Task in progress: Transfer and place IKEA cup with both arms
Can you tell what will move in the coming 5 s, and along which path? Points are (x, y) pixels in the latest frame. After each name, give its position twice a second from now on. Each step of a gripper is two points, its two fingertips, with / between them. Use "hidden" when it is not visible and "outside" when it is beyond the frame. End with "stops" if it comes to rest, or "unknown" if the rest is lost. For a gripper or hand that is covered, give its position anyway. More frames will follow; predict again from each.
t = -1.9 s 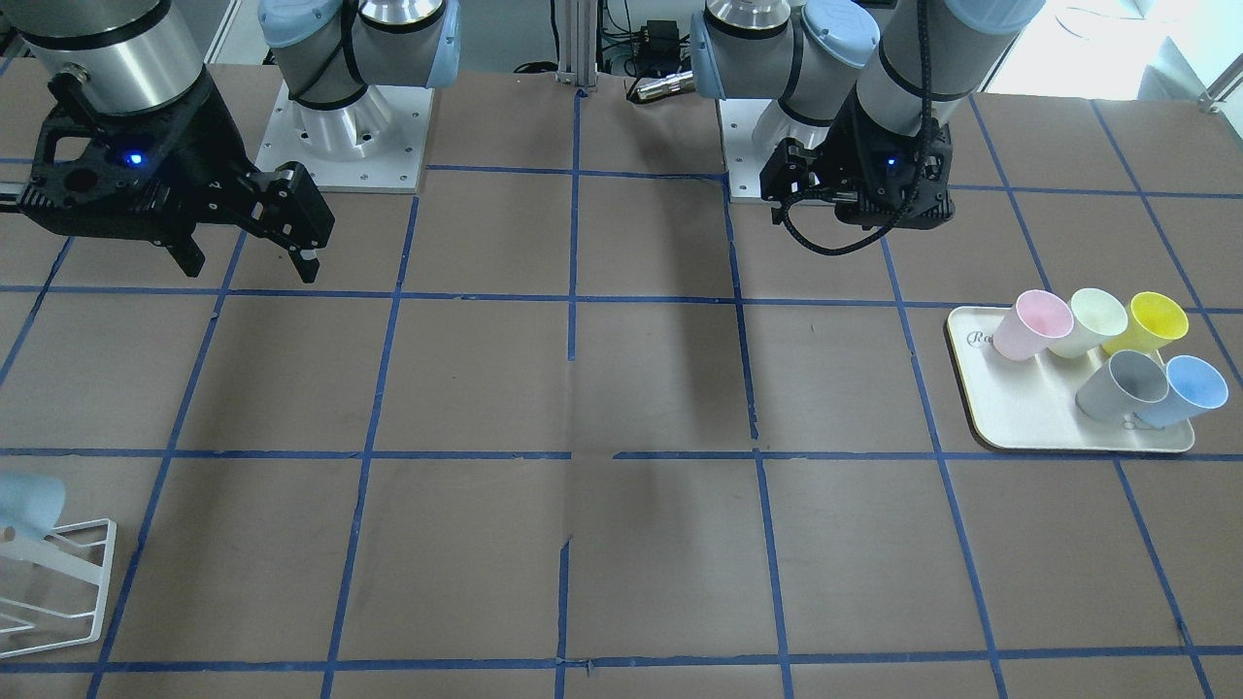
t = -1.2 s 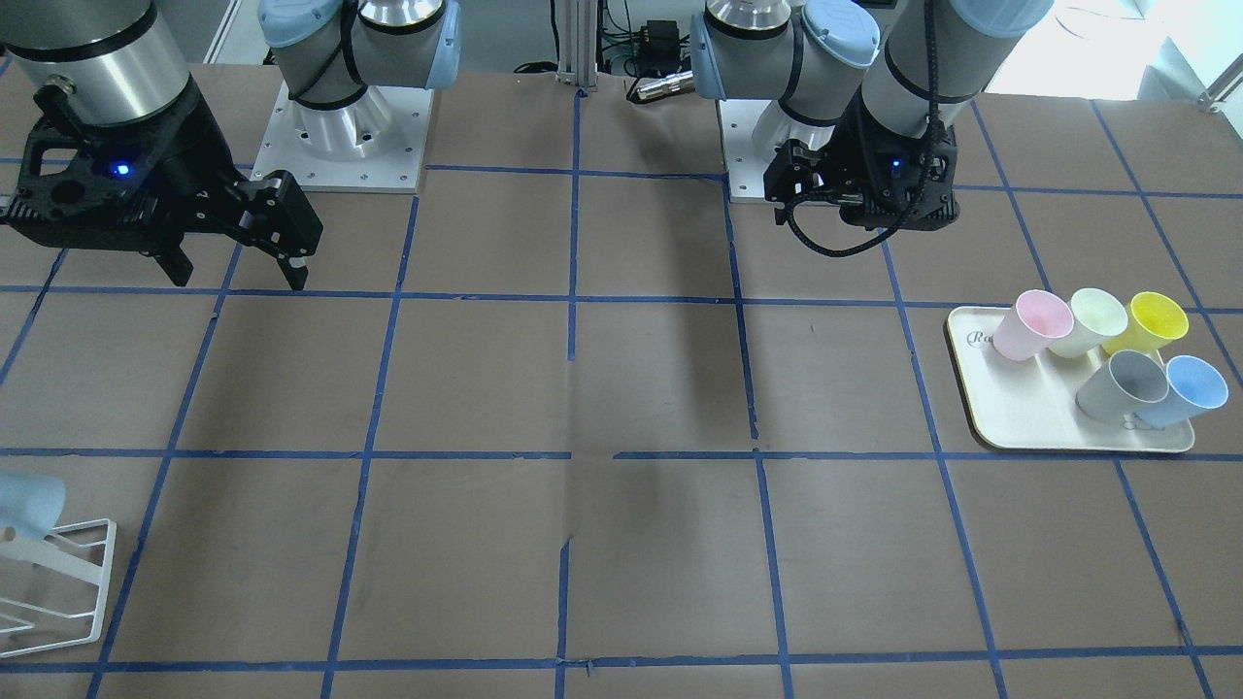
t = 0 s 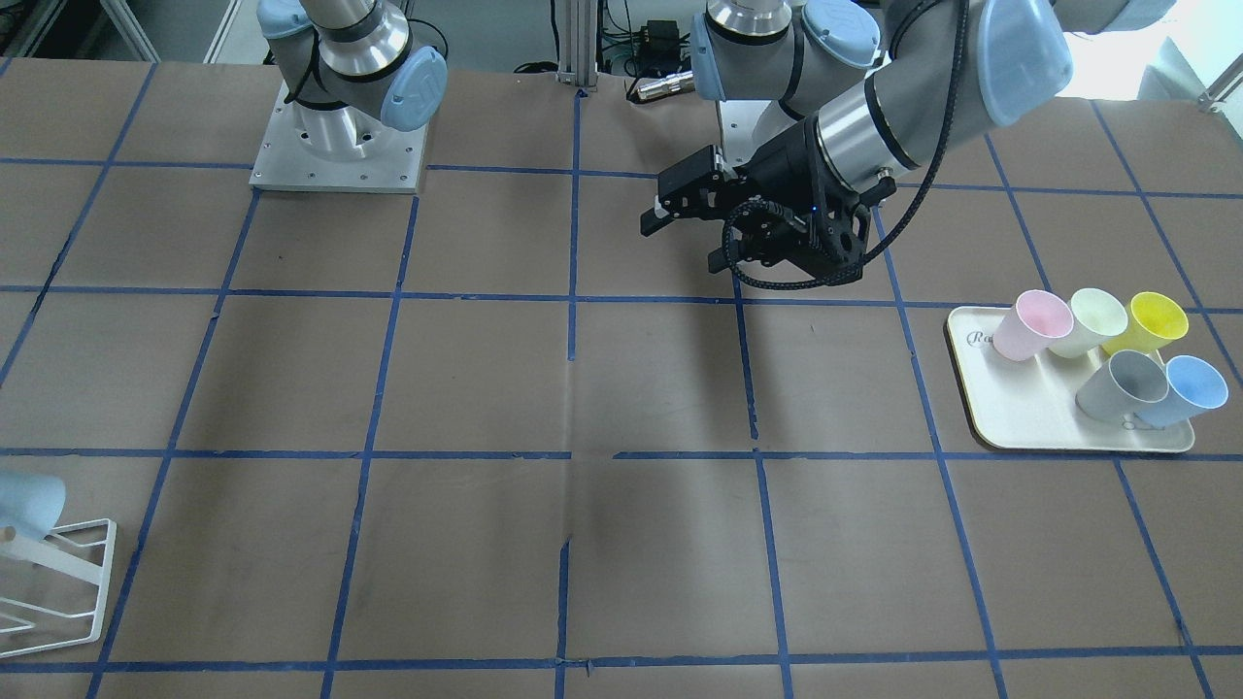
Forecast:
robot's left gripper: (707, 264)/(645, 230) (628, 258)/(585, 214) (575, 246)/(558, 202) (537, 225)/(548, 183) (510, 208)/(533, 155) (497, 196)/(531, 140) (491, 194)/(531, 141) (490, 200)/(528, 148) (488, 195)/(528, 139) (488, 192)/(528, 134) (487, 188)/(528, 129)

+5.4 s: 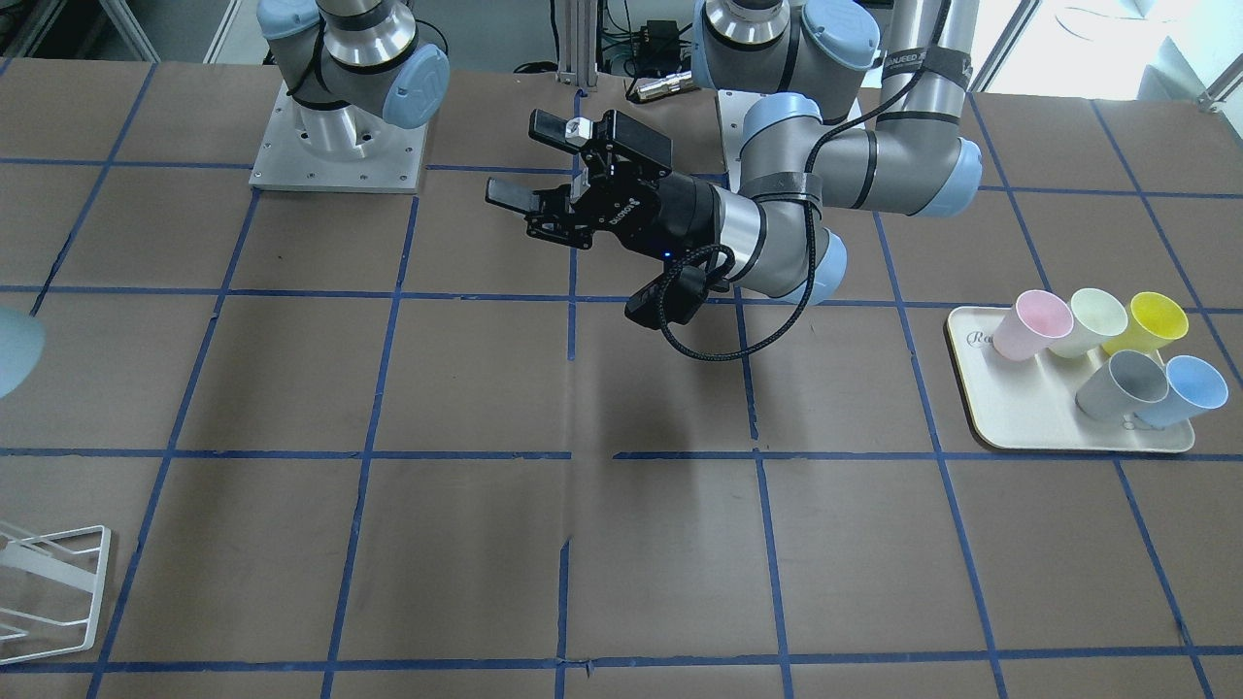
light blue cup: (6, 351) (191, 267) (316, 213) (399, 179) (456, 158) (469, 151) (481, 152) (494, 161) (506, 170) (534, 176) (576, 216)
robot's left gripper: (487, 186)/(527, 126) (486, 186)/(527, 125) (486, 185)/(527, 124) (486, 185)/(527, 124) (486, 175)/(530, 109) (484, 159)/(533, 92) (471, 147)/(518, 78) (473, 143)/(517, 77) (482, 143)/(523, 88) (509, 141)/(524, 121) (550, 175)/(551, 173)
robot's right gripper: outside (197, 222)/(138, 260) (357, 161)/(308, 216) (404, 129)/(362, 189) (463, 114)/(422, 172) (478, 111)/(438, 167) (485, 97)/(438, 165) (481, 92)/(424, 172) (373, 139)/(302, 205) (218, 173)/(121, 207) (182, 211)/(77, 217)

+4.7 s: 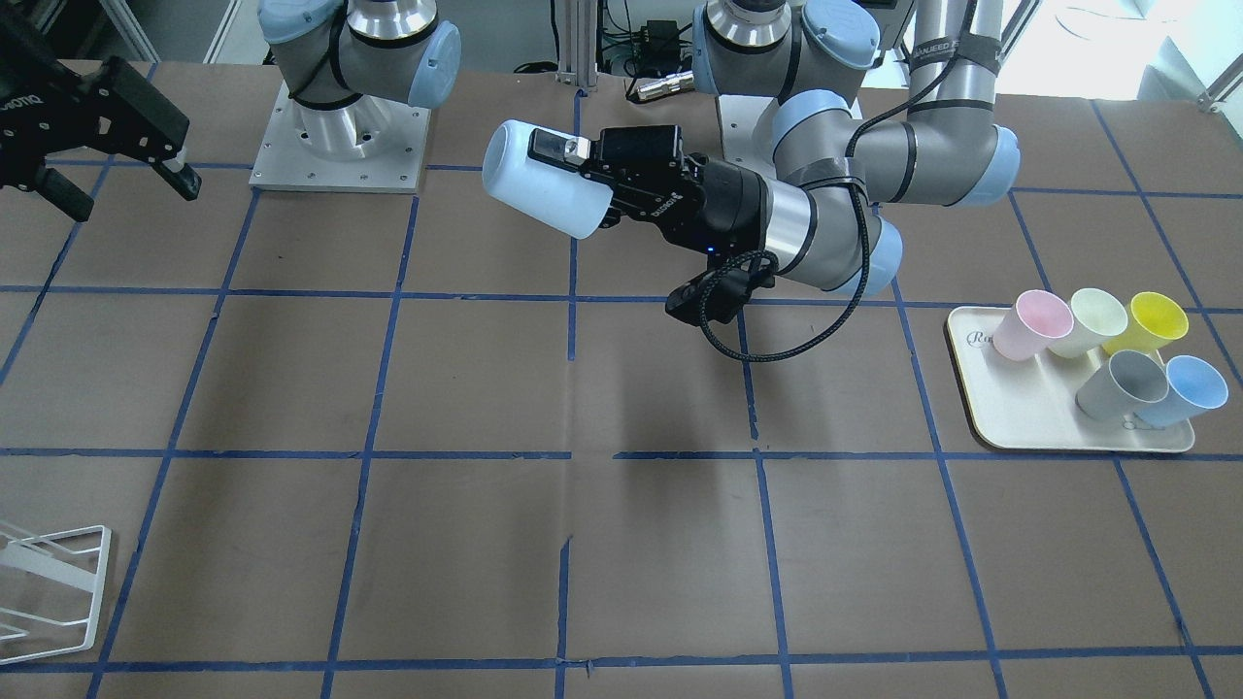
light blue cup: (546, 179) (598, 244) (648, 311) (693, 381) (774, 376) (856, 367) (939, 358) (1003, 367) (1064, 377) (1075, 386) (1062, 394)
robot's left gripper: (524, 148)/(528, 143) (576, 204)/(577, 203) (605, 315)/(605, 313) (648, 390)/(647, 389) (708, 430)/(707, 430) (784, 388)/(782, 388) (893, 363)/(890, 363) (979, 359)/(976, 359) (1046, 373)/(1043, 372) (1053, 376)/(1051, 376) (1046, 396)/(1043, 396)
robot's right gripper: (192, 191)/(91, 211) (213, 234)/(106, 232) (325, 305)/(221, 292) (341, 316)/(239, 300) (335, 331)/(231, 313) stops

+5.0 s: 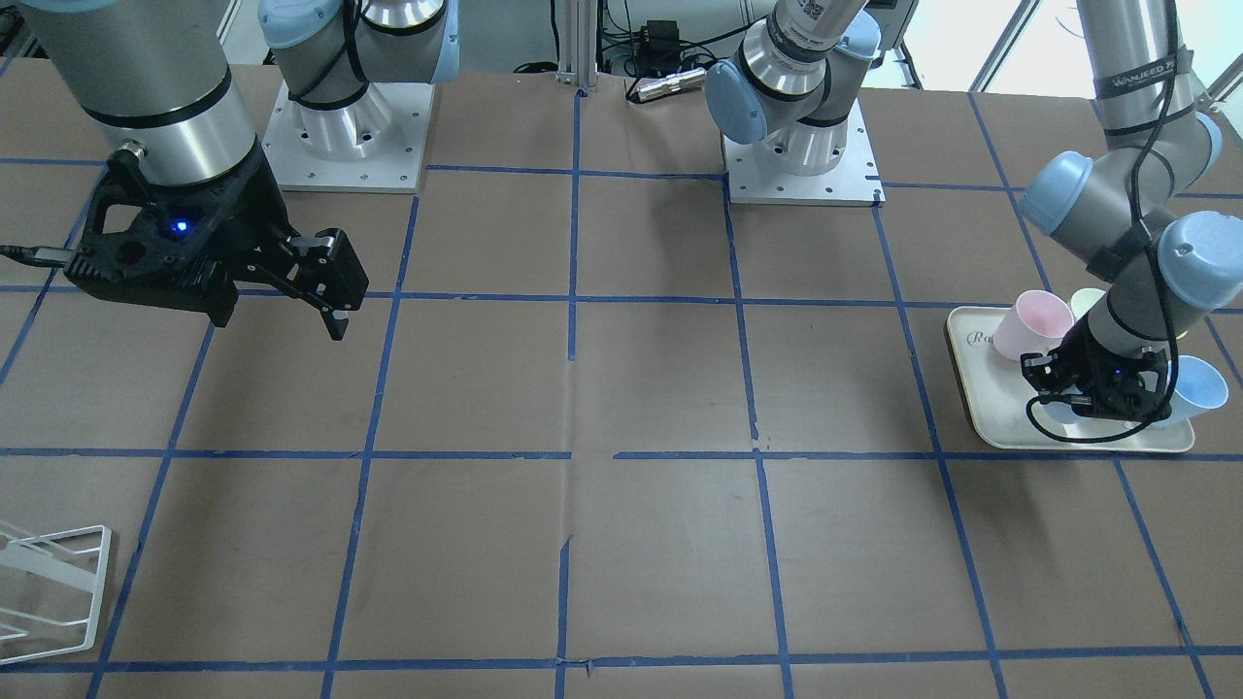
robot's left gripper: (1046, 396)/(1043, 396) (1027, 407)/(1025, 407) (1019, 402)/(1016, 401) (1046, 392)/(996, 388) (1078, 363)/(1007, 358) (1058, 326)/(979, 326) (960, 283)/(870, 283) (879, 249)/(786, 240) (872, 228)/(781, 218) stops
robot's right gripper: (335, 331)/(229, 319) (315, 321)/(203, 318) (295, 318)/(183, 314) (294, 319)/(181, 315) (294, 311)/(183, 307) (307, 281)/(196, 280) stops

